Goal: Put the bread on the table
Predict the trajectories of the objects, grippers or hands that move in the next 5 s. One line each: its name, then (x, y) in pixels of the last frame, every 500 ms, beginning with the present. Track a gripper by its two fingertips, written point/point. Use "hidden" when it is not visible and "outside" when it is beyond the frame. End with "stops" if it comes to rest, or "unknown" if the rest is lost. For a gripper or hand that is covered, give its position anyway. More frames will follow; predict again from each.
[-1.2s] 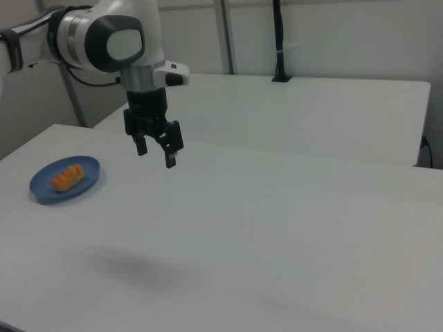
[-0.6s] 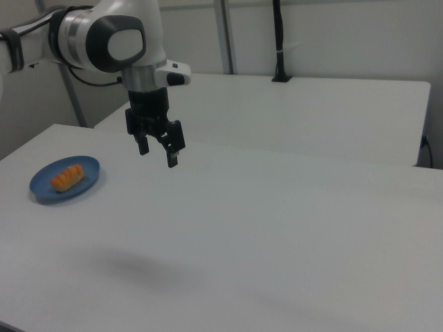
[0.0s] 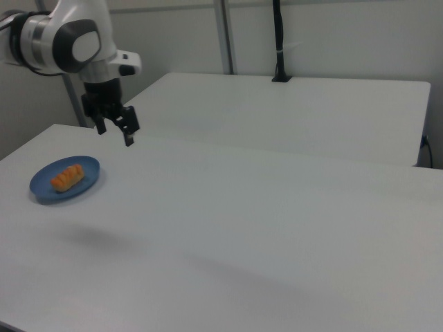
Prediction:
golden bread roll: (67, 178) (67, 178) (67, 178) (67, 178) (67, 178) (67, 178) (63, 169) (53, 152) (42, 143) (24, 176) (9, 204)
gripper: (129, 144)/(104, 133) (92, 146)/(71, 133) (85, 172)/(67, 163) (76, 179)/(58, 170) (76, 182)/(58, 173) (70, 182)/(58, 176) (66, 180)/(63, 178) (61, 161)/(59, 160) (36, 140)/(34, 139) (7, 173)/(4, 172) (3, 207)/(1, 206)

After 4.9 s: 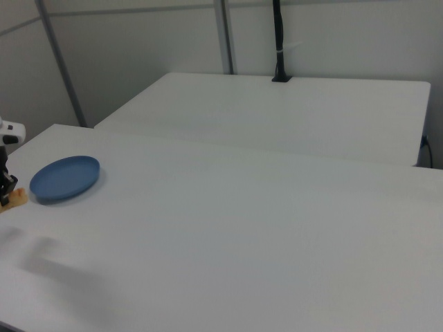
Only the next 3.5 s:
golden bread roll: (9, 202) (8, 213) (6, 224) (5, 236) stops
gripper: (2, 202)/outside (5, 223)/(3, 222) (10, 240)/(2, 237) (18, 246)/outside (20, 219)/outside (41, 171)/(16, 164) (109, 157)/(81, 150) (157, 164)/(128, 155)

